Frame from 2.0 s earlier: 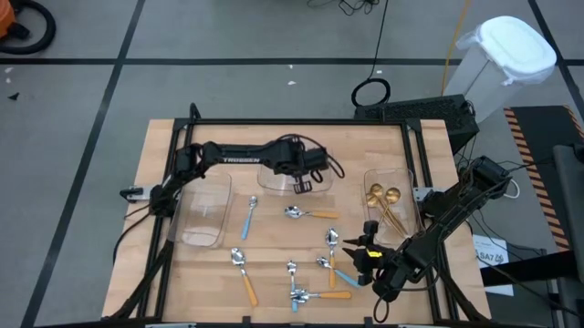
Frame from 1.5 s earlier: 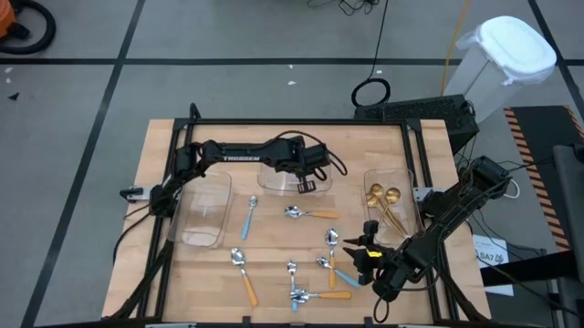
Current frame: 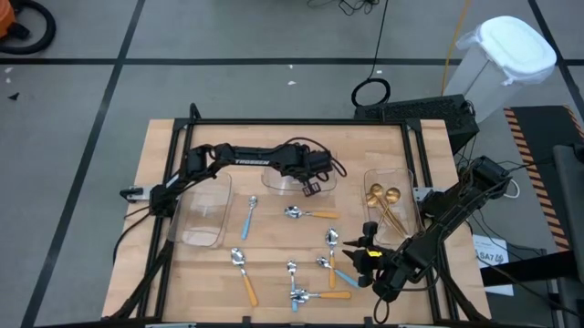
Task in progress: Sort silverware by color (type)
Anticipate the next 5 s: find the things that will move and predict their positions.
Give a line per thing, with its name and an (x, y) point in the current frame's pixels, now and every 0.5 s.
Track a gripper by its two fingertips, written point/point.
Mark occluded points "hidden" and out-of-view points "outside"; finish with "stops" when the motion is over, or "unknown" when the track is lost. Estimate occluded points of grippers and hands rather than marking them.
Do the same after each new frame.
clear plastic container: (299, 171) (300, 171) (300, 170) (301, 177) (301, 189) (301, 191) (302, 186) (301, 178) (300, 174) stops
blue-handled spoon: hidden hidden (305, 176) (305, 182) (306, 193) (307, 195) (307, 190) (305, 181) (305, 177) stops
orange-handled spoon: (311, 213) (311, 214) (311, 214) hidden hidden (308, 230) stops
robot's left gripper: (305, 169)/(306, 170) (305, 167)/(307, 171) (303, 177)/(304, 181) (290, 202)/(292, 206) (289, 201)/(291, 205) (288, 196)/(290, 200) (272, 190)/(274, 193) (274, 211)/(275, 215) (279, 220)/(281, 225) (273, 220)/(276, 224) (260, 213)/(263, 216)
robot's right gripper: (342, 250)/(343, 243) (342, 251)/(343, 244) (342, 251)/(343, 244) (342, 249)/(342, 242) (336, 246)/(336, 239) (316, 242)/(316, 236) (314, 223)/(314, 222) (317, 203)/(318, 202) (324, 198)/(324, 198) (327, 195)/(327, 194) (328, 204)/(328, 203)

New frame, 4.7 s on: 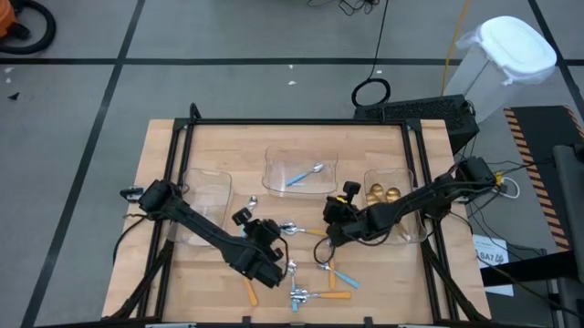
robot's left gripper: (265, 218)/(268, 222) (259, 212)/(263, 215) (257, 210)/(261, 213) (256, 209)/(260, 212) (256, 211)/(262, 215) (247, 209)/(253, 212) (247, 211)/(253, 214) (245, 212)/(251, 215) (248, 214)/(252, 216) (251, 218)/(252, 218) (264, 223)/(264, 223)
robot's right gripper: (327, 197)/(327, 196) (328, 204)/(329, 204) (328, 204)/(328, 204) (328, 206)/(328, 205) (329, 210)/(329, 210) stops

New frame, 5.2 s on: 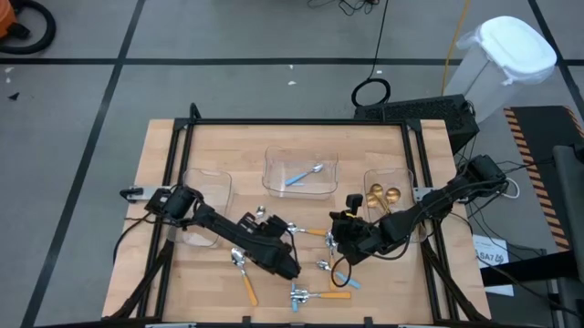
robot's left gripper: (265, 223)/(265, 223) (255, 219)/(257, 221) (251, 212)/(259, 220) (250, 213)/(256, 220) (257, 219)/(260, 223) (258, 219)/(261, 223) (245, 207)/(249, 211) (251, 216)/(254, 220) (264, 228)/(267, 232) (263, 227)/(268, 238) (265, 230)/(272, 240)

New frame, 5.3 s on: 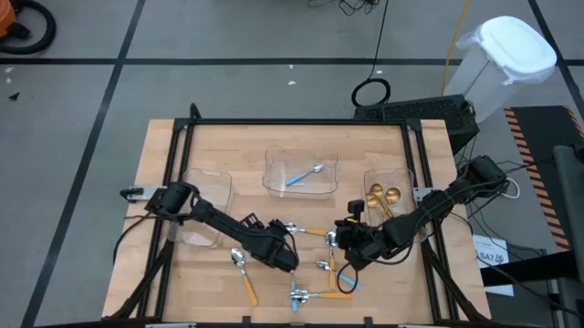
blue-handled spoon: hidden hidden hidden hidden (294, 193) (309, 169) (309, 169) (308, 170) hidden hidden hidden
robot's left gripper: (259, 230)/(266, 240) (267, 240)/(268, 241) (266, 234)/(266, 235) (270, 226)/(270, 226) (288, 194)/(289, 194) (309, 164)/(310, 165) (308, 165)/(308, 166) (308, 169)/(309, 170) (307, 170)/(307, 173) (305, 170)/(306, 173) (302, 171)/(303, 173)
robot's right gripper: (334, 222)/(334, 221) (334, 222)/(334, 221) (334, 222)/(334, 221) (336, 225)/(336, 224) (334, 236)/(334, 235) (343, 236)/(343, 235) (347, 229)/(347, 228) stops

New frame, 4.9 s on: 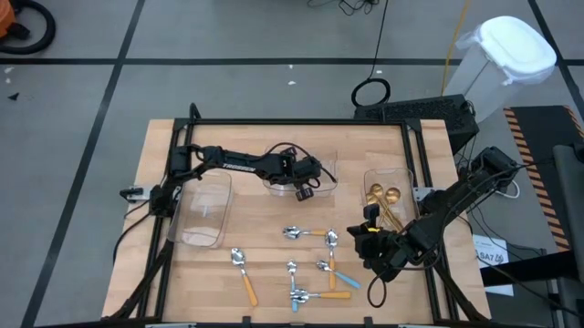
robot's left gripper: (303, 171)/(304, 173) (301, 170)/(303, 175) (306, 170)/(309, 180) (314, 230)/(315, 241) (312, 251)/(314, 263) (323, 269)/(326, 282) (322, 278)/(326, 290) (322, 275)/(326, 287) (321, 272)/(325, 284) stops
robot's right gripper: (347, 229)/(347, 228) (347, 229)/(347, 228) (346, 229)/(346, 228) (341, 244)/(341, 243) (338, 276)/(338, 274) (348, 290)/(347, 281) (352, 294)/(351, 285) (346, 285)/(346, 276) (340, 280)/(340, 272) (340, 278)/(340, 275) (338, 274)/(338, 272)

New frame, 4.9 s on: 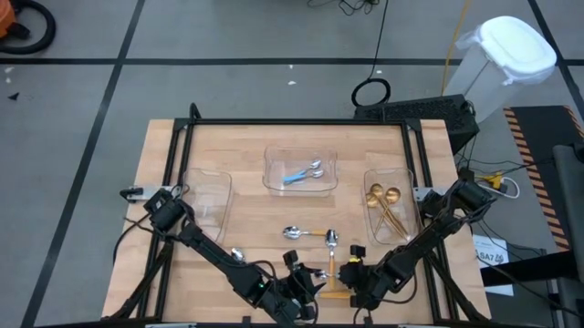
blue-handled spoon: (337, 276) (334, 259) (332, 241) (325, 219) (316, 194) (306, 169) (303, 162) (304, 166) stops
robot's left gripper: (322, 270)/(326, 282) (321, 275)/(325, 288) (319, 278)/(322, 291) (304, 249)/(307, 259) (284, 241)/(288, 247) (309, 256)/(309, 257) (311, 256)/(311, 256) (311, 251)/(311, 251) stops
robot's right gripper: (339, 277)/(339, 274) (336, 269)/(336, 267) (333, 249)/(333, 247) (325, 216)/(325, 214) (307, 183)/(307, 180) (302, 159)/(302, 156) (302, 164)/(302, 162) (303, 168)/(303, 164) (304, 165)/(305, 158) (331, 202)/(331, 193) (341, 242)/(340, 232)

